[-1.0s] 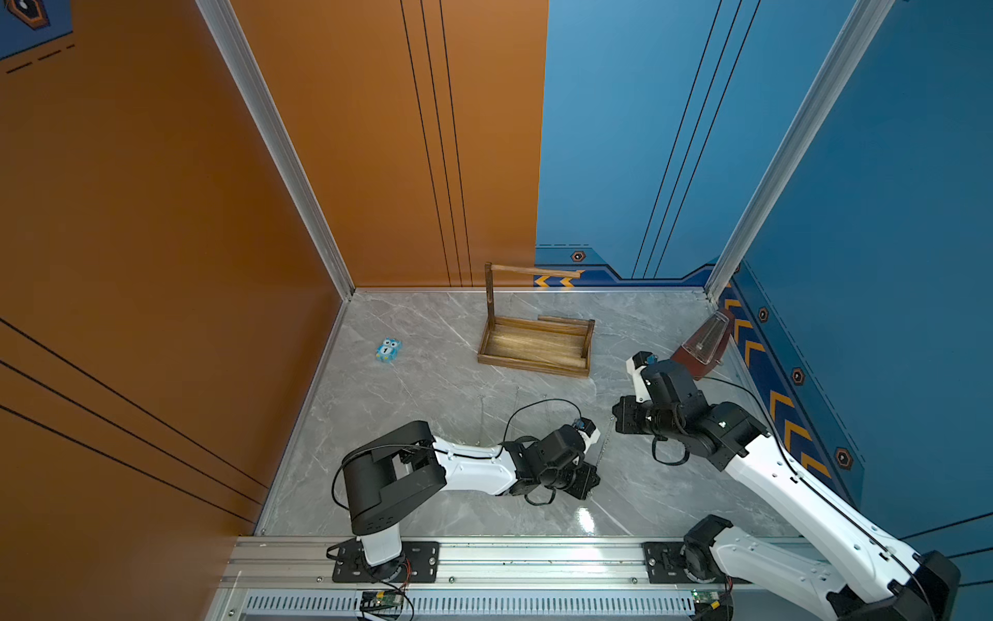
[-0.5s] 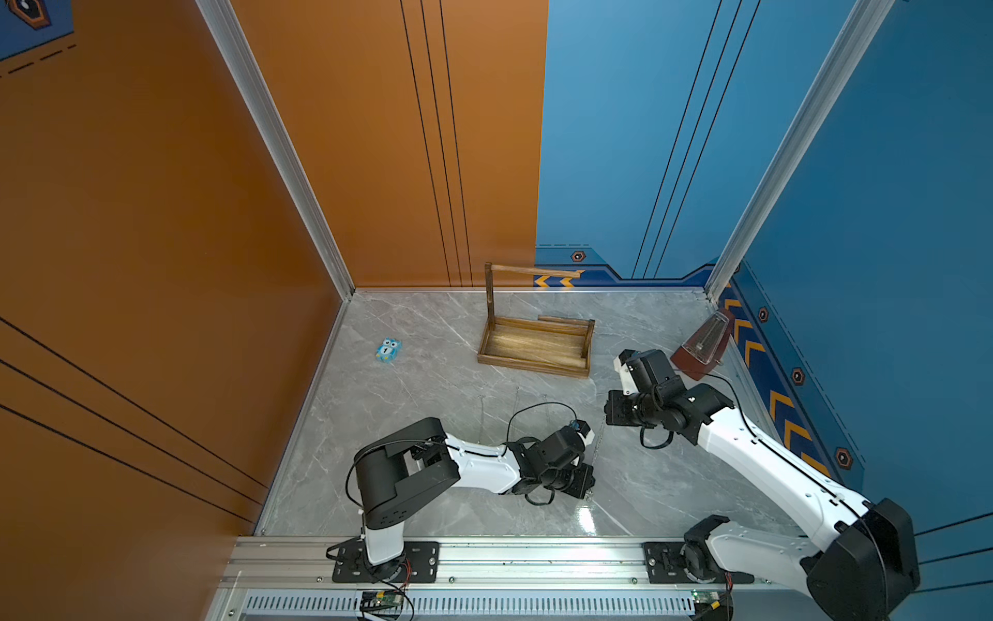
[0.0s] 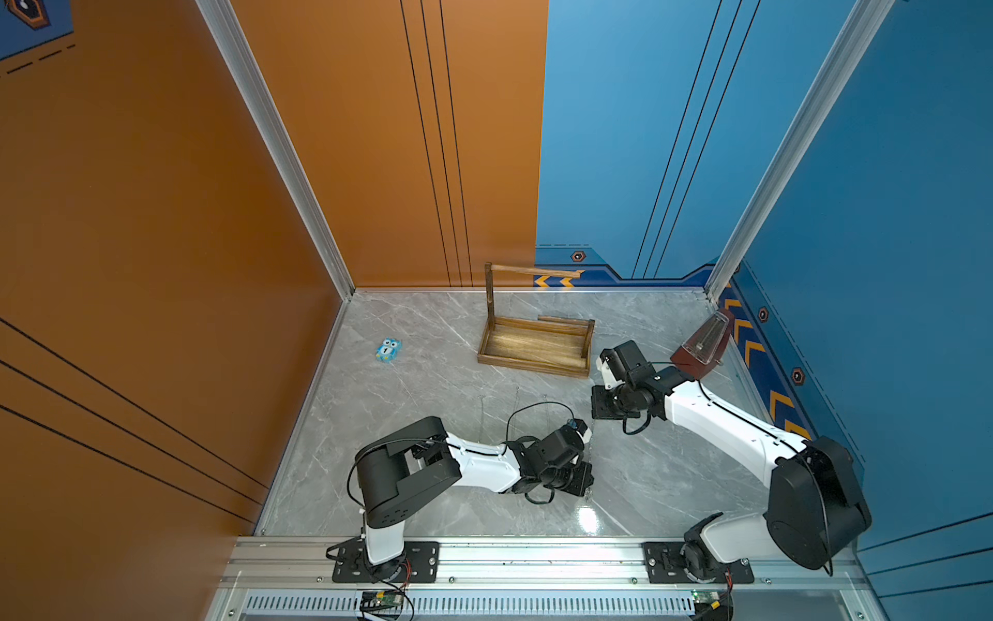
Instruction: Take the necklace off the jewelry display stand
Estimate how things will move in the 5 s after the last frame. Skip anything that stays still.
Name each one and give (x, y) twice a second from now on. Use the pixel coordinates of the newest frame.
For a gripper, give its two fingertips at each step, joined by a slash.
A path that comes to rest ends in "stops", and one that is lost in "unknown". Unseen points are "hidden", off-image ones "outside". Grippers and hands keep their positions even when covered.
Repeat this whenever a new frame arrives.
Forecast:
robot's left gripper: (591, 480)/(593, 481) (592, 472)/(594, 472) (592, 472)/(594, 472) (591, 472)/(597, 473) (591, 471)/(598, 472) (584, 470)/(601, 473) (579, 459)/(603, 466) (553, 449)/(586, 458) (534, 438)/(568, 443) (521, 430)/(555, 432) (480, 394)/(518, 393)
robot's right gripper: (594, 408)/(595, 408) (586, 400)/(587, 400) (585, 404)/(586, 404) (582, 403)/(583, 403) (582, 401)/(582, 401) (582, 398)/(584, 398) (579, 397)/(588, 397) (573, 393)/(594, 395) (579, 370)/(610, 373) (607, 365)/(642, 372) (651, 373)/(691, 388)

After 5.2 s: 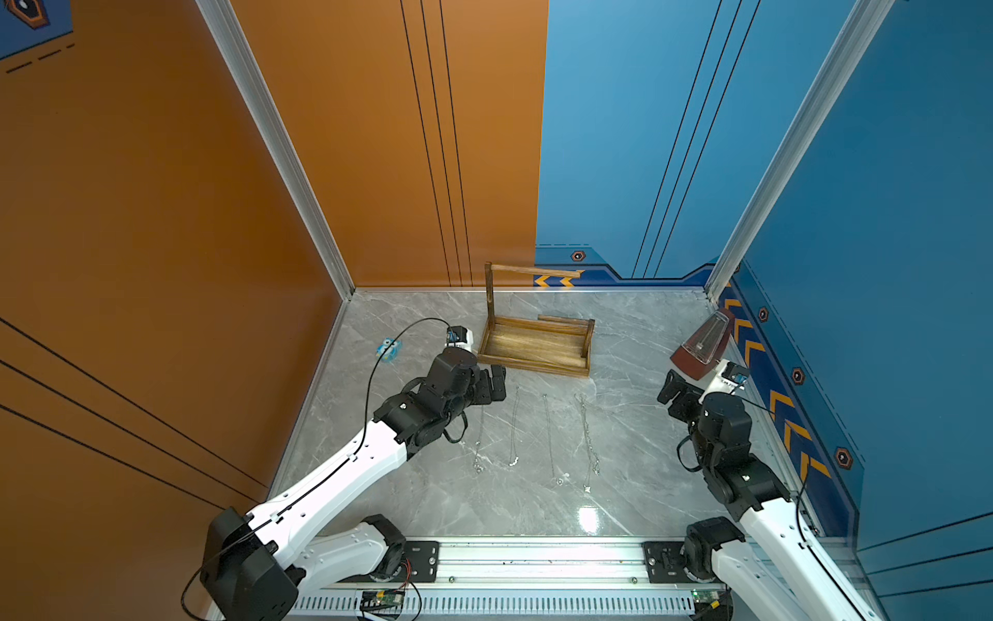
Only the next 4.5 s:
robot's left gripper: (463, 372)/(503, 370) (393, 319)/(434, 306) (356, 378)/(394, 360) (351, 374)/(390, 361) (371, 378)/(409, 370) (386, 379)/(424, 376) stops
robot's right gripper: (671, 372)/(711, 391) (681, 367)/(723, 385) (661, 368)/(702, 378) (651, 376)/(690, 382) (640, 376)/(679, 377) (641, 380)/(680, 381) (649, 363)/(688, 368) stops

